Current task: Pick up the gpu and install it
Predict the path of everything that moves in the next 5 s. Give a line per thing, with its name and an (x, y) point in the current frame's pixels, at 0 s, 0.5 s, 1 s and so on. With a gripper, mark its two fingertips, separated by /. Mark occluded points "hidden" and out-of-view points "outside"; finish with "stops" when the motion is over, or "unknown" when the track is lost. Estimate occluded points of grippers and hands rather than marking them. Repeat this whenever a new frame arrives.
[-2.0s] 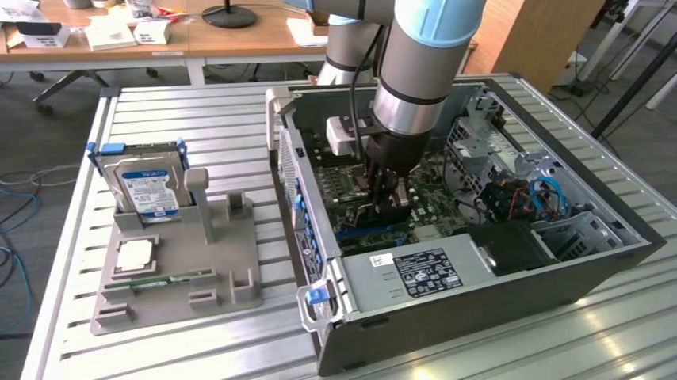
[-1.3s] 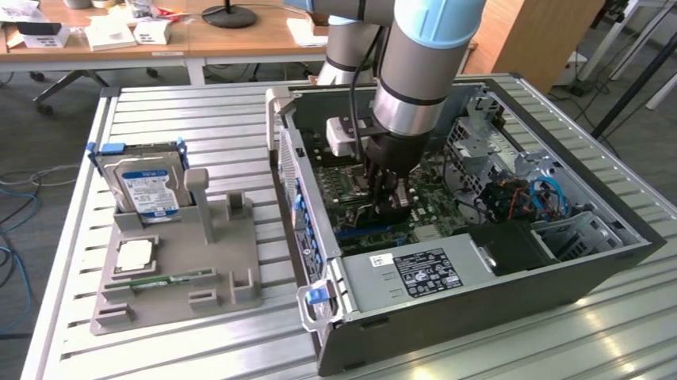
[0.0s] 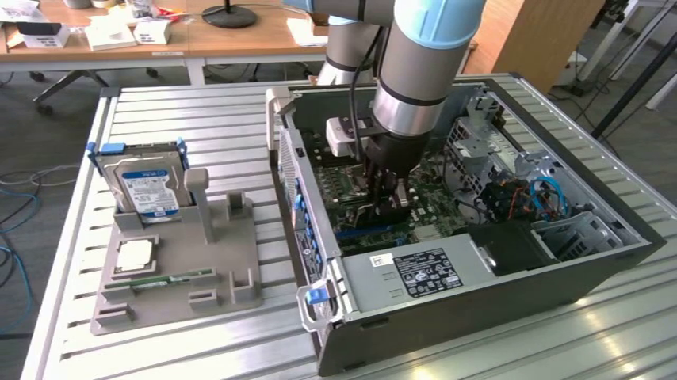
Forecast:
gripper: (373, 207)/(377, 219) (373, 206)/(378, 218) (373, 204)/(378, 216) (374, 199)/(379, 211) (376, 194)/(381, 206) (377, 188)/(383, 200) (379, 180)/(385, 193) (381, 174)/(387, 186) (383, 167)/(389, 179) (384, 161)/(390, 173) (384, 161)/(390, 173)

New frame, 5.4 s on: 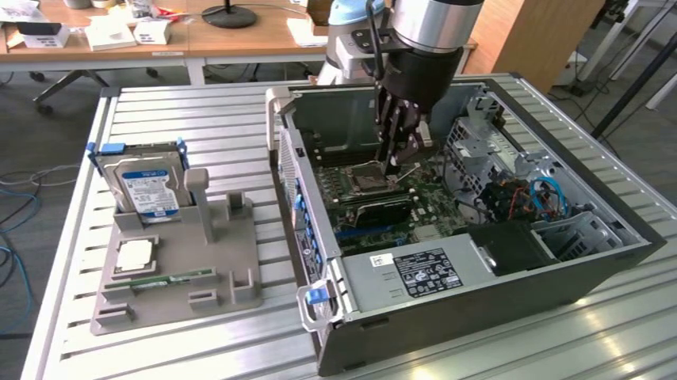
gripper: (384, 161)/(390, 173) (384, 161)/(390, 173) (387, 166)/(388, 168) (387, 167)/(387, 167) (387, 168)/(387, 168) (386, 173)/(386, 173) (384, 177)/(385, 177) (383, 182)/(383, 182) (382, 186)/(382, 186) stops

